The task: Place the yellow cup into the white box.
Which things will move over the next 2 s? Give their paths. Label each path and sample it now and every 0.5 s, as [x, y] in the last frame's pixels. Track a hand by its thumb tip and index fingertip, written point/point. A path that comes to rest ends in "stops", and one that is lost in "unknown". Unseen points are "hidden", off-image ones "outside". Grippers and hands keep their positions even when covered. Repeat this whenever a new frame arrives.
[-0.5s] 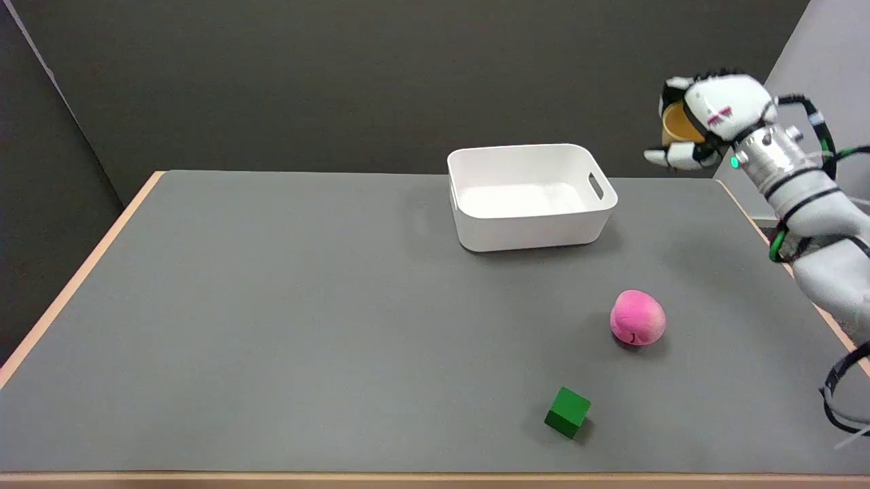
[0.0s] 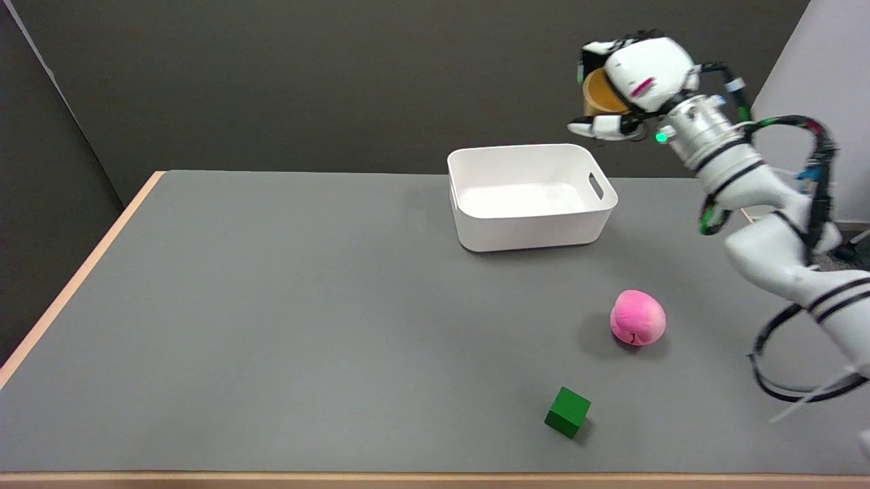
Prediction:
yellow cup: [608, 91] [542, 126] [504, 165] [500, 199] [506, 202]
white robot hand: [570, 128]/[580, 76] [510, 157]/[519, 114] [472, 168]/[480, 123] [458, 153]/[466, 96] [457, 139]/[468, 80]

